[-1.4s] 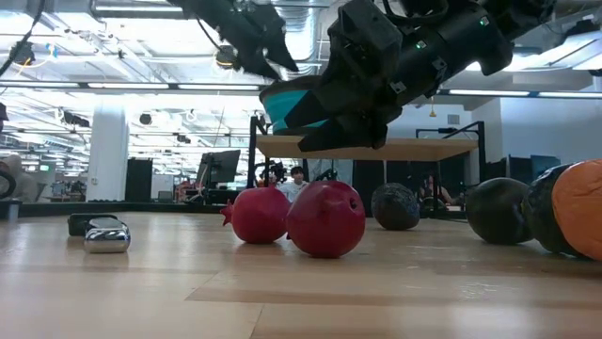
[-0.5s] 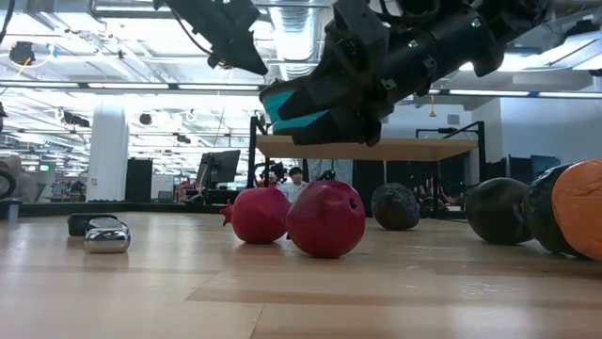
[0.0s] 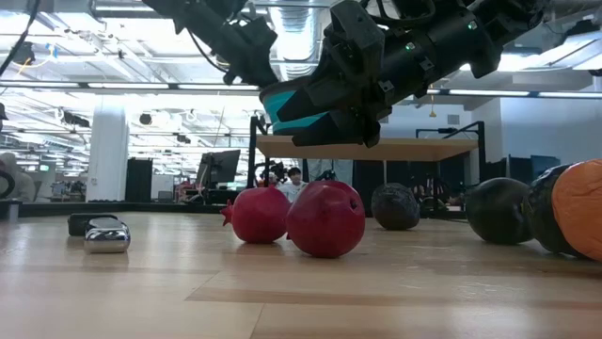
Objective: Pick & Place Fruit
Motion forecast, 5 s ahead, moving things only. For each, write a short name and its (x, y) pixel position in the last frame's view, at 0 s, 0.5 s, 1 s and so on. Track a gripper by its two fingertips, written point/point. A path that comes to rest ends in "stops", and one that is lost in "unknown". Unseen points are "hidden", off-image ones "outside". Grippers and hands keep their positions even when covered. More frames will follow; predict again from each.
bumpy dark avocado: (395, 206) (395, 206) (395, 206) (395, 206) (381, 199) (362, 189) (370, 190) (361, 192) (348, 193) (338, 190) (322, 195)
robot's left gripper: (280, 90)/(280, 89) (271, 72)/(272, 72) (234, 46)/(234, 46) (215, 79)/(215, 79) (217, 75)/(217, 75) (220, 112)/(219, 112) (227, 149)/(227, 149) (230, 149)/(230, 149) (231, 149)/(231, 148) (232, 147)/(232, 147) (234, 144)/(234, 144)
robot's right gripper: (279, 118)/(293, 142) (279, 117)/(293, 142) (382, 86)/(383, 110) (400, 210)/(413, 207) (352, 218)/(371, 213) (330, 206)/(346, 200) (338, 211)/(362, 207) (331, 220)/(358, 212) (323, 219)/(345, 211) (313, 210)/(332, 204) (312, 210)/(327, 204)

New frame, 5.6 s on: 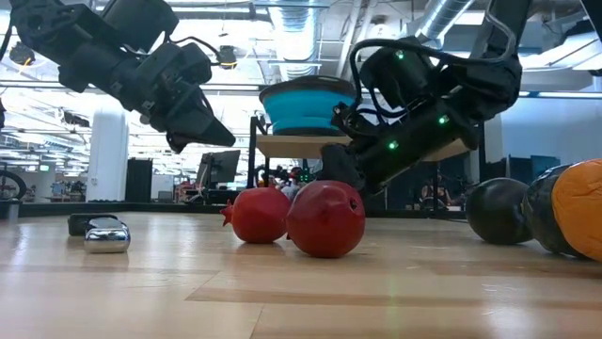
bumpy dark avocado: (318, 200) (318, 200) (309, 203) (309, 202) (308, 200) (308, 198) (308, 199) (308, 198) (306, 197) (303, 196) (305, 202)
robot's right gripper: (299, 205)/(317, 205) (315, 201)/(337, 200) (294, 233)/(314, 236) (297, 234)/(315, 234) (300, 233)/(328, 231) (295, 224)/(324, 223) (295, 224)/(325, 222) (295, 219)/(325, 218) (289, 221)/(320, 221) (294, 219)/(327, 221) (302, 218)/(331, 219)

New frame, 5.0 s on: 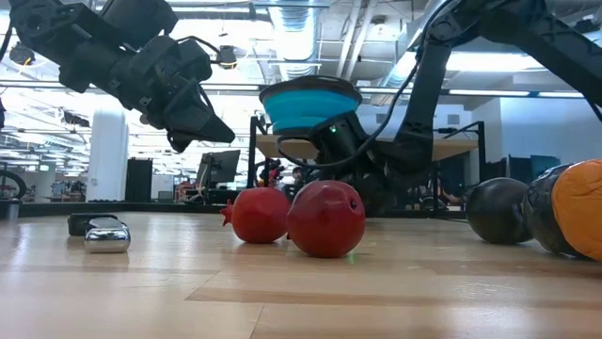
bumpy dark avocado: (305, 202) (291, 185) (306, 110) (289, 34) (268, 30) (264, 20) (256, 29) (245, 45) (244, 60) stops
robot's left gripper: (234, 139)/(234, 139) (234, 139)/(234, 139) (237, 113)/(236, 113) outside outside (270, 3)/(252, 2) (265, 11)/(251, 4) (251, 43)/(239, 19) (253, 70)/(249, 38) stops
robot's right gripper: (302, 218)/(331, 219) (289, 199)/(319, 194) (294, 115)/(309, 137) outside/(273, 55) outside/(242, 43) outside/(239, 43) outside/(234, 60) (245, 59)/(237, 118) (289, 7)/(286, 37) (277, 49)/(280, 51) (236, 66)/(249, 46)

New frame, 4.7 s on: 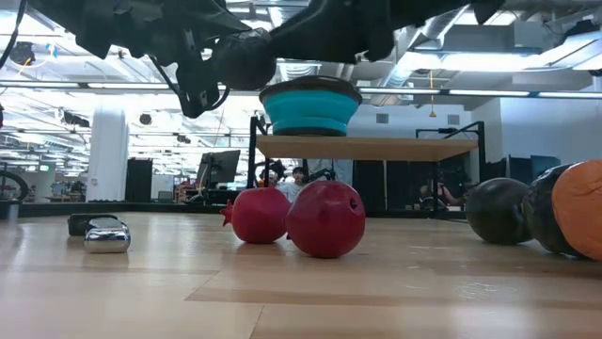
bumpy dark avocado: (244, 60) (245, 61) (250, 62) (283, 41) (324, 42) hidden hidden hidden hidden hidden hidden
robot's left gripper: (254, 70)/(250, 37) (254, 70)/(251, 37) (260, 76)/(254, 30) (260, 59)/(238, 0) (259, 54)/(241, 4) (259, 53)/(242, 4) (259, 53)/(242, 3) (260, 53)/(242, 3) (258, 51)/outside (259, 49)/outside (260, 45)/outside
robot's right gripper: (265, 49)/(268, 40) (226, 65)/(243, 47) (233, 72)/(247, 66) outside/(266, 4) (310, 38)/(325, 54) (321, 77)/(338, 86) (316, 96)/(337, 104) (314, 83)/(338, 93) (308, 13)/(326, 30) (390, 30)/(400, 52) (495, 133)/(529, 154)

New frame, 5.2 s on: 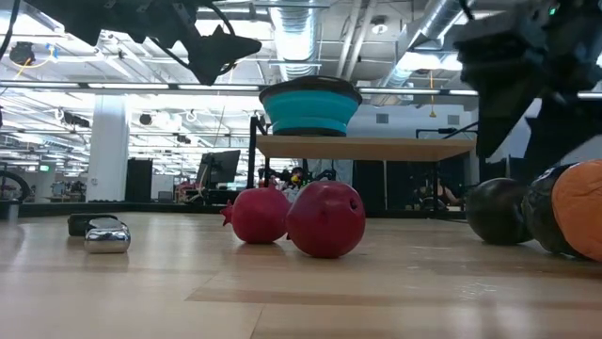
smooth dark avocado: (501, 211) (501, 211) (495, 212) (297, 48) (249, 53) (219, 46) (220, 41) (226, 32) (232, 22) (234, 16) (235, 14)
robot's left gripper: (260, 45)/outside (260, 45)/outside (261, 42)/outside (254, 9)/outside (253, 20)/outside (255, 48)/(202, 23) (247, 59)/(200, 38) (240, 87)/(200, 67) (257, 61)/(242, 21) (256, 29)/outside (256, 29)/outside
robot's right gripper: (480, 158)/(521, 182) (468, 198)/(513, 221) (457, 223)/(490, 240) (273, 20)/(272, 75) (222, 16)/(206, 75) outside/(183, 57) (202, 24)/(188, 90) (224, 80)/(215, 160) (285, 59)/(310, 76) (269, 21)/(297, 28) (255, 39)/(275, 34)

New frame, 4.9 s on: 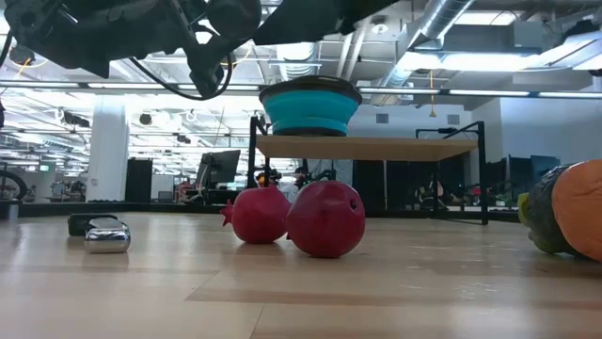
smooth dark avocado: (234, 14) (236, 15) (238, 14) (242, 12) (245, 10) (245, 9) (244, 12) (255, 18) (287, 20) (300, 52) (293, 88)
robot's left gripper: (256, 29)/outside (256, 30)/outside (259, 35)/outside (261, 31)/outside (262, 28)/outside (262, 27)/outside (262, 25)/outside (265, 33)/outside (263, 40)/outside (255, 27)/outside (251, 22)/outside
robot's right gripper: (255, 40)/(277, 37) (245, 29)/(269, 23) (242, 13)/(264, 1) (240, 16)/(258, 5) (240, 19)/(258, 6) (237, 10)/outside (236, 10)/(252, 1) (237, 8)/(251, 6) outside/(316, 1) (291, 52)/(307, 62) (280, 71)/(297, 82)

